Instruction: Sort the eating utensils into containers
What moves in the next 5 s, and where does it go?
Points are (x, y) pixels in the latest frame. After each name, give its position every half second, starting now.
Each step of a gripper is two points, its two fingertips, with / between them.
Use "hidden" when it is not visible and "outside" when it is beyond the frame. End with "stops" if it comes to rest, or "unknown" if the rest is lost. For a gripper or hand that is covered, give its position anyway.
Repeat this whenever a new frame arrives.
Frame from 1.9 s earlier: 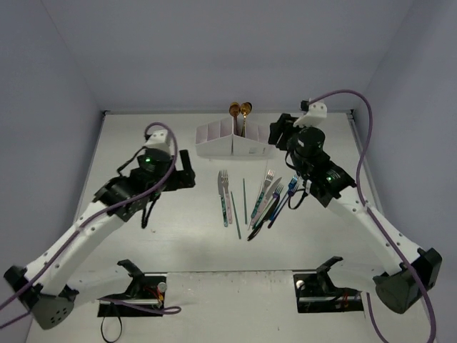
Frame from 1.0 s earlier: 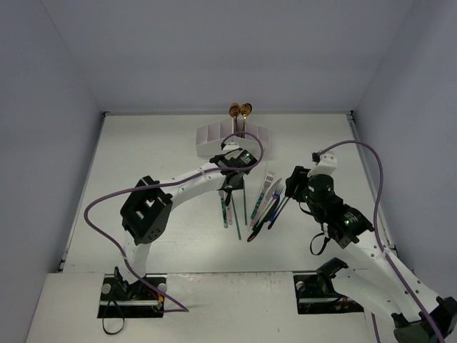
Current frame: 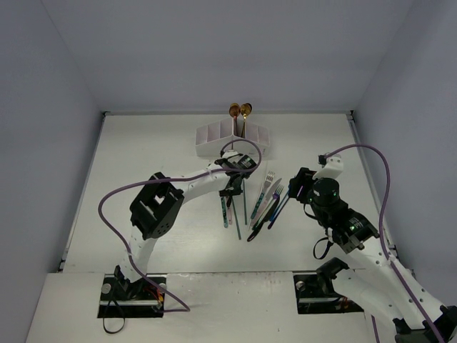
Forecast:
pink-handled fork: (227, 196) (227, 196) (227, 196) (222, 145) (219, 116) hidden hidden (222, 121) stops
robot's left gripper: (227, 194)/(229, 194) (223, 194)/(227, 193) (224, 193)/(225, 193) (221, 165)/(222, 165) (211, 103)/(212, 102) (224, 98)/(225, 98) (222, 118)/(223, 118) (210, 114)/(223, 115) (248, 159)/(263, 167) (260, 191)/(266, 194) (260, 191)/(264, 194)
robot's right gripper: (292, 180)/(305, 182) (292, 181)/(305, 183) (292, 181)/(304, 183) (292, 181)/(304, 183) (292, 179)/(305, 181) (293, 179)/(305, 180) (293, 178)/(305, 180) (293, 179)/(306, 180) (297, 179)/(313, 182) (312, 185)/(327, 189) (315, 187)/(329, 192)

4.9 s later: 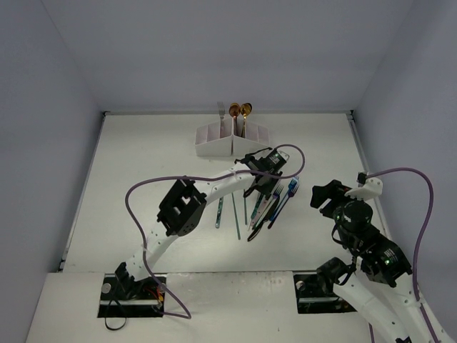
green-handled fork: (262, 194) (256, 192) (248, 188) hidden hidden hidden (221, 110) (221, 108) (223, 101) (223, 115) (222, 121)
robot's left gripper: (261, 190)/(265, 193) (258, 192)/(259, 192) (248, 186)/(250, 187) (236, 174)/(237, 174) (222, 108)/(224, 108) (225, 94)/(226, 94) (220, 115)/(221, 115) (219, 105)/(221, 105) (222, 91)/(223, 91) (223, 115)/(225, 116) (214, 118)/(224, 118)
robot's right gripper: (314, 187)/(329, 192) (316, 186)/(330, 192) (316, 186)/(330, 192) (316, 186)/(330, 192) (312, 186)/(327, 192) (310, 187)/(325, 192) (310, 186)/(325, 191) (310, 186)/(325, 191) (310, 186)/(325, 191) (309, 186)/(324, 191) (298, 190)/(313, 195)

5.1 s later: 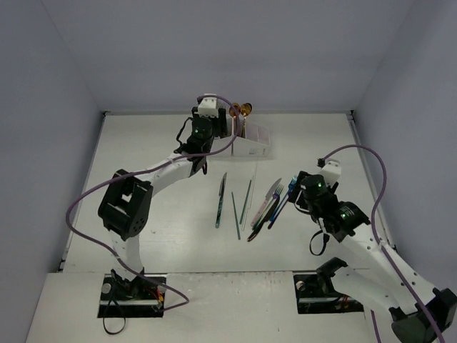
dark blue-purple fork: (283, 204) (283, 204) (283, 204) (283, 204) (286, 205) (289, 208) (273, 165) (249, 116) (224, 101) (224, 115) (226, 121)
robot's left gripper: (211, 117)/(223, 117) (193, 139)/(210, 142) (177, 175)/(193, 182) (176, 175)/(192, 182) (176, 176)/(192, 183) (176, 177)/(192, 184) (176, 176)/(192, 183) (158, 173)/(176, 176) (139, 164)/(159, 163) (131, 161)/(157, 158) (129, 160)/(157, 158)
robot's right gripper: (295, 191)/(311, 196) (291, 201)/(300, 204) (290, 199)/(297, 202) (289, 200)/(295, 202) (290, 202)/(293, 203) (292, 203)/(292, 203) (278, 161)/(278, 161) (247, 100)/(247, 100) (224, 90)/(224, 90) (224, 111)/(226, 111) (232, 111)/(244, 111)

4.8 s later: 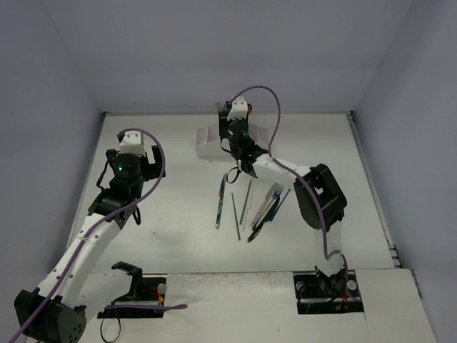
bright blue fork: (284, 197) (284, 197) (284, 197) (284, 197) (287, 198) (279, 168) (256, 103) hidden hidden (226, 121) (226, 121)
robot's right gripper: (226, 118)/(235, 117) (269, 136)/(285, 140) (289, 180)/(300, 185) (288, 190)/(296, 194) (291, 196)/(293, 197) (292, 170)/(292, 170) (256, 97)/(256, 97) (225, 95)/(225, 95) (224, 112)/(225, 112) (233, 122)/(242, 122) (270, 177)/(276, 179)

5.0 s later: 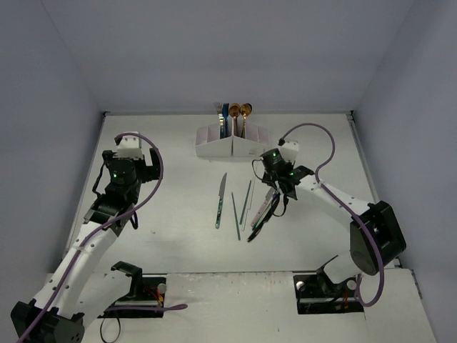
iridescent fork: (268, 207) (268, 207) (268, 207) (266, 201) (250, 156) (234, 111) (225, 111) (221, 119) stops
robot's left gripper: (126, 160)/(155, 159) (127, 161)/(156, 160) (128, 161)/(156, 160) (128, 161)/(156, 160) (128, 161)/(156, 160) (128, 161)/(156, 160) (131, 162)/(159, 162) (133, 163)/(160, 163) (172, 172)/(197, 176) (208, 194)/(231, 198) (214, 203)/(230, 206)
robot's right gripper: (270, 177)/(276, 179) (273, 200)/(275, 200) (273, 203)/(274, 204) (270, 201)/(271, 202) (269, 185)/(269, 185) (239, 97)/(239, 97) (219, 103)/(219, 103) (224, 122)/(228, 121) (257, 117)/(273, 117) (288, 181)/(313, 183) (292, 188)/(318, 192)

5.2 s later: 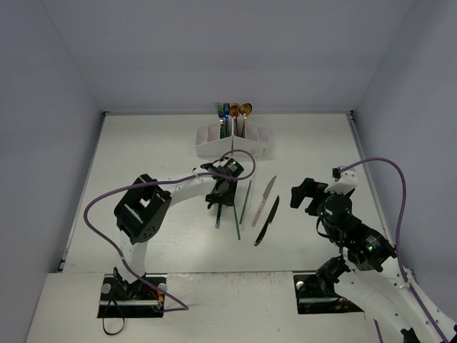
green-handled knife: (221, 200) (218, 193) (191, 123) (194, 110) (202, 112) (202, 120) hidden (202, 122) stops
robot's left gripper: (217, 203)/(226, 205) (219, 199)/(220, 200) (192, 129)/(193, 128) (197, 109)/(198, 109) (201, 119)/(202, 119) (199, 129)/(202, 129) (198, 125)/(212, 127) (248, 170)/(264, 181) (254, 197)/(261, 203) (259, 201)/(266, 205) (261, 200)/(261, 201)
robot's right gripper: (292, 188)/(318, 193) (292, 188)/(318, 193) (292, 188)/(318, 193) (294, 188)/(320, 193) (294, 188)/(320, 193) (293, 188)/(319, 193) (295, 187)/(321, 193) (307, 187)/(331, 193) (312, 188)/(336, 194) stops

